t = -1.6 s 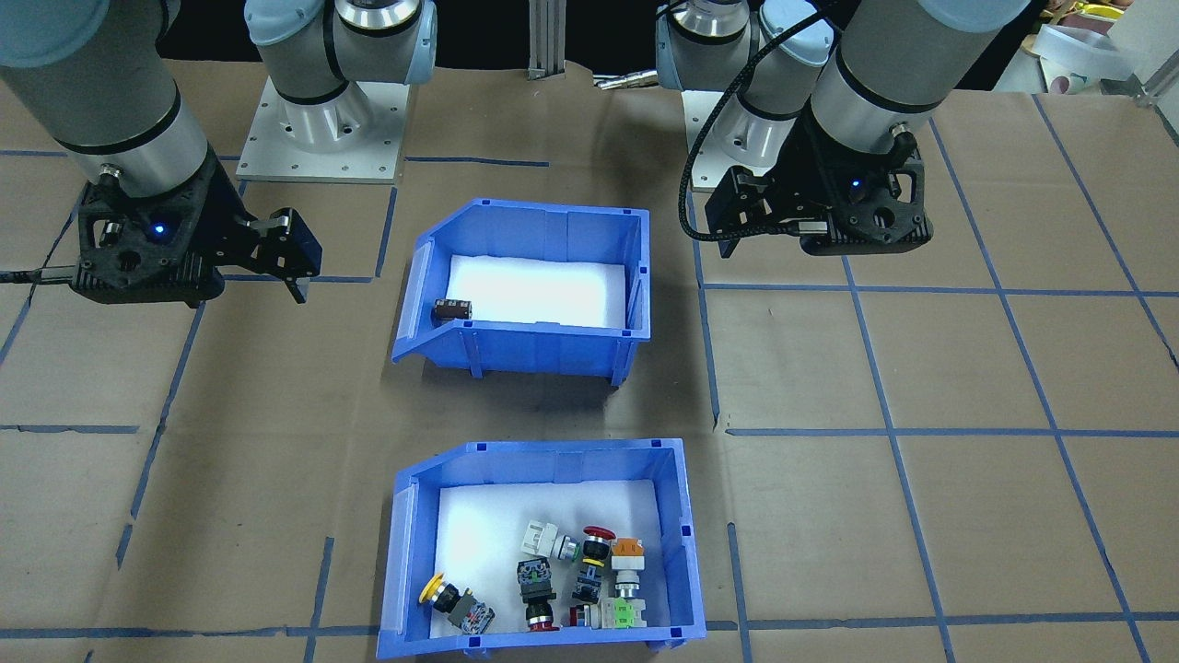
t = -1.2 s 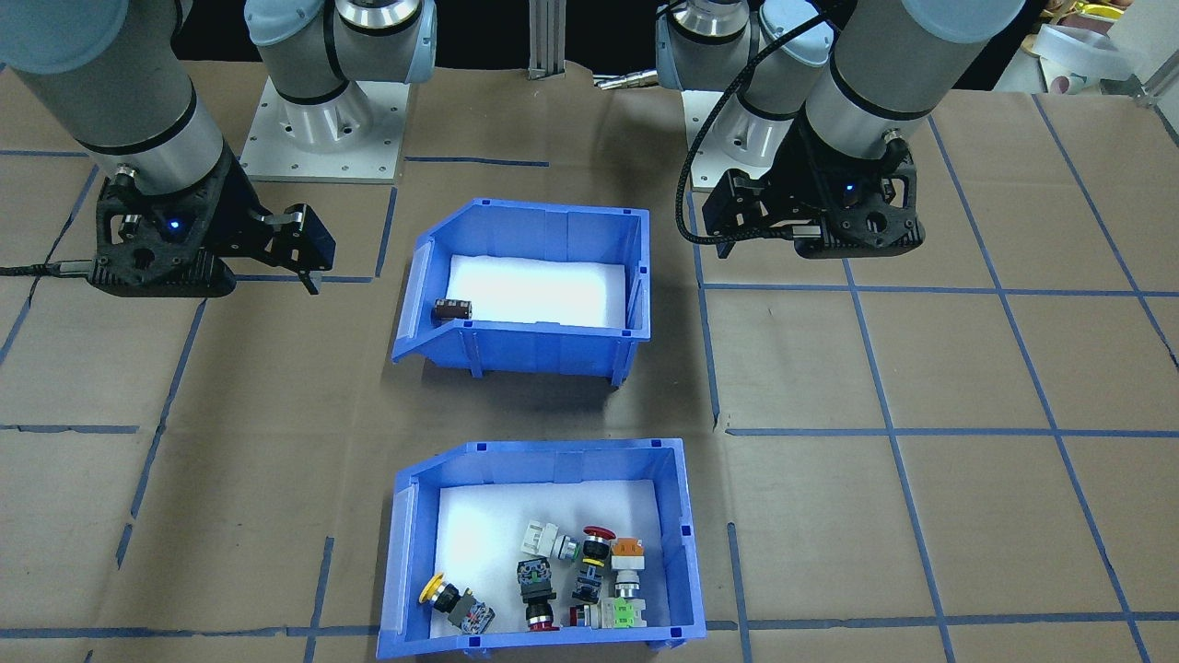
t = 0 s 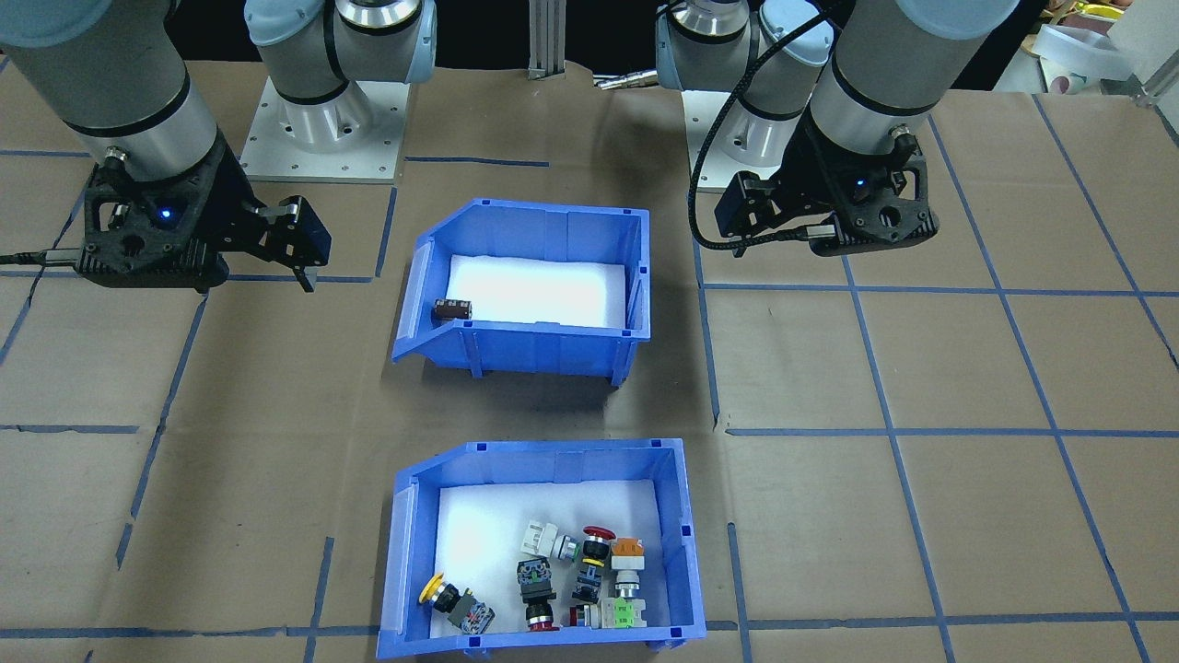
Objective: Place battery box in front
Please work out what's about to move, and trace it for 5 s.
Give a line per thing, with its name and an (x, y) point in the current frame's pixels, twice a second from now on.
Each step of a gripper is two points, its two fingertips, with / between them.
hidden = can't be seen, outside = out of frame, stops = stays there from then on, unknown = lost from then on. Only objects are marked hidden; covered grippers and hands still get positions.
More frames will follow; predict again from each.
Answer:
blue bin with colourful push buttons: (542, 547) (542, 547) (542, 547) (542, 547) (542, 547) (542, 547) (542, 547) (539, 546) (534, 545) (529, 544) (493, 547)
robot's left gripper: (825, 240)/(739, 249) (811, 216)/(733, 242) (763, 164)/(713, 211) (666, 141)/(643, 198) (613, 161)/(606, 214) (583, 173)/(584, 226) (575, 193)/(576, 244) (571, 211)/(572, 251) (569, 213)/(571, 252) (559, 227)/(559, 241) (531, 220)/(531, 220)
robot's right gripper: (307, 285)/(209, 285) (308, 318)/(204, 332) (364, 376)/(262, 409) (454, 373)/(372, 430) (514, 370)/(468, 445) (564, 409)/(542, 487) (576, 424)/(566, 501) (587, 424)/(581, 491) (579, 442)/(577, 468) (570, 459)/(570, 463) (560, 462)/(559, 465)

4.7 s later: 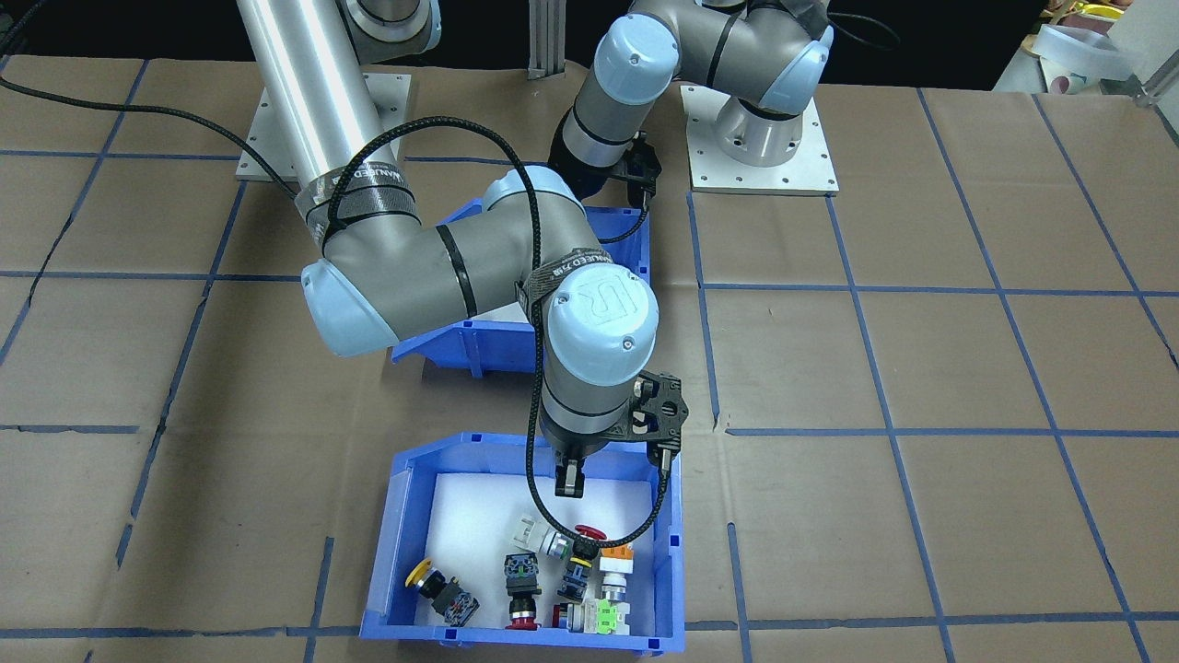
blue bin with dark batteries: (527, 289) (552, 289) (577, 289) (602, 292) (622, 336) (642, 379) (650, 424) (587, 474) (530, 520) (528, 525) (526, 529)
blue bin with colourful push buttons: (527, 543) (473, 550) (420, 556) (364, 558) (283, 512) (202, 465) (135, 421) (148, 394) (160, 368) stops
robot's left gripper: (546, 227)/(546, 230) (529, 219)/(529, 219) (544, 220)/(544, 220) (593, 224)/(593, 224) (618, 256)/(618, 256) (631, 284)/(631, 284) (632, 343)/(632, 343) (557, 403)/(557, 403) (528, 428)/(526, 441) (532, 406)/(525, 474) (537, 382)/(533, 452)
robot's right gripper: (568, 461)/(567, 465) (549, 463)/(548, 465) (493, 469)/(492, 471) (419, 471)/(418, 473) (329, 460)/(328, 463) (197, 404)/(197, 406) (159, 328)/(158, 330) (180, 292)/(180, 294) stops

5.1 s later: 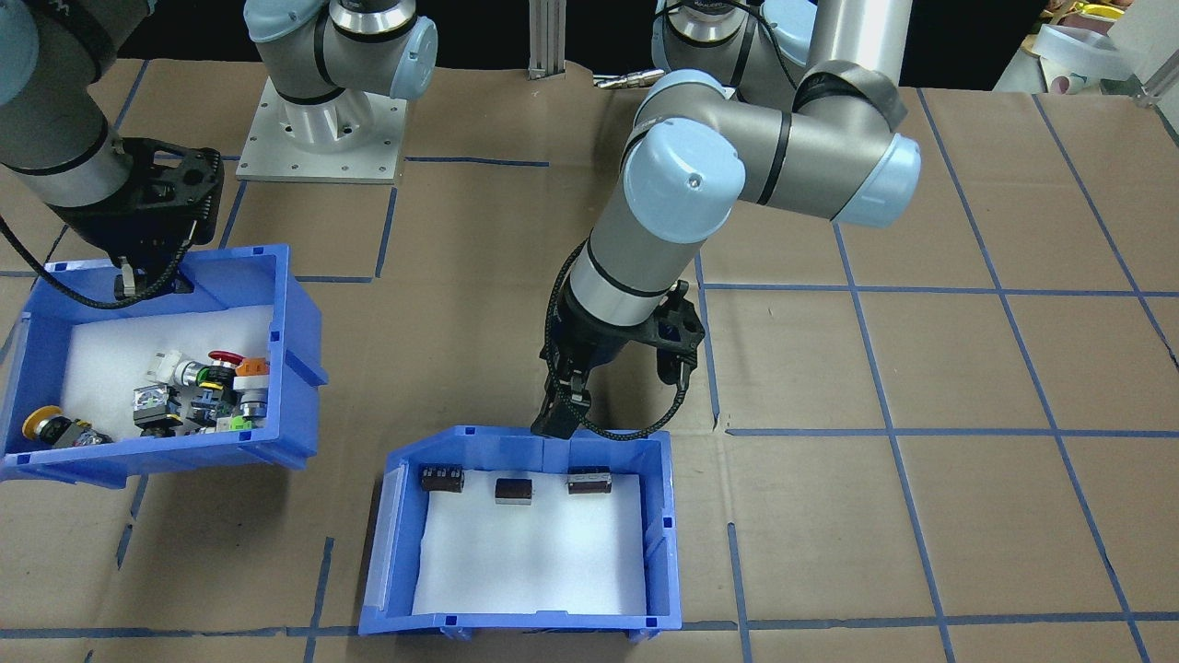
blue bin with colourful push buttons: (164, 365) (205, 341) (246, 317) (288, 294) (351, 287) (414, 280) (455, 283) (480, 287) stops
robot's left gripper: (548, 365)/(540, 434) (672, 288)/(630, 340) (810, 247)/(732, 263) (884, 245)/(793, 243) (882, 248)/(793, 246) (866, 249)/(778, 244) stops
robot's right gripper: (188, 284)/(187, 287) (213, 258)/(213, 260) (252, 238)/(252, 241) (322, 224)/(321, 226) (393, 220)/(393, 222) (449, 214)/(449, 216) (501, 222)/(501, 226) (511, 202)/(507, 242) (517, 195)/(511, 243) (518, 191)/(509, 240) (470, 187)/(440, 237)

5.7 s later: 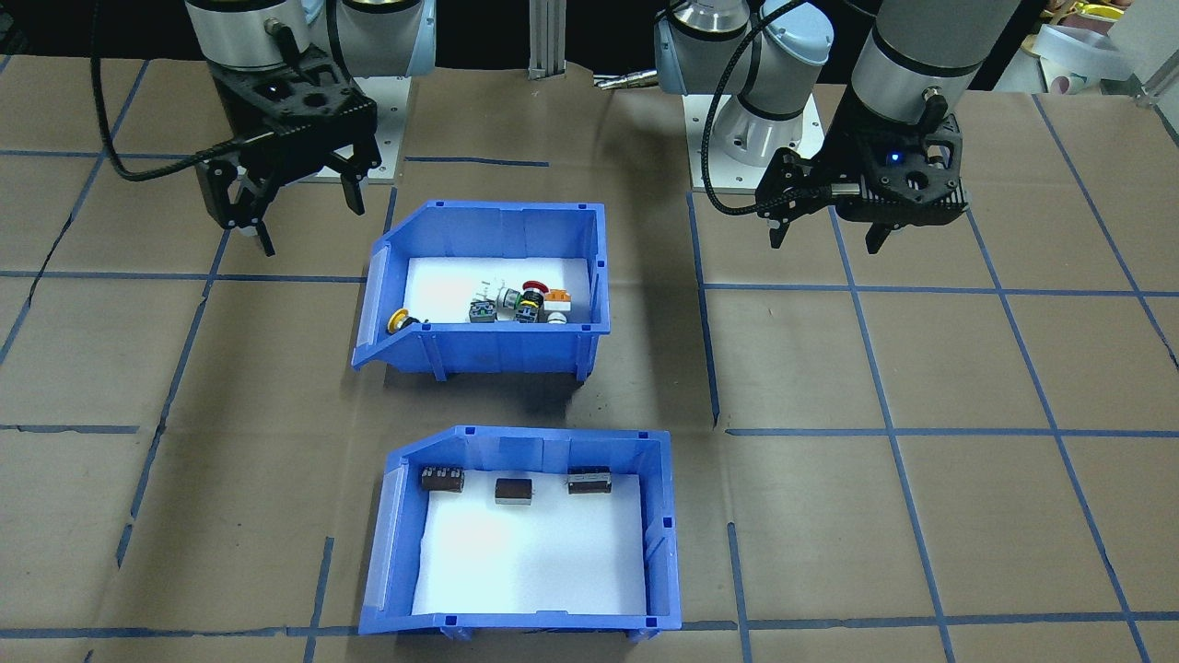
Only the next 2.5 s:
robot's right gripper: (354, 214)/(271, 251) (333, 242)/(236, 252) (330, 248)/(236, 243) stops

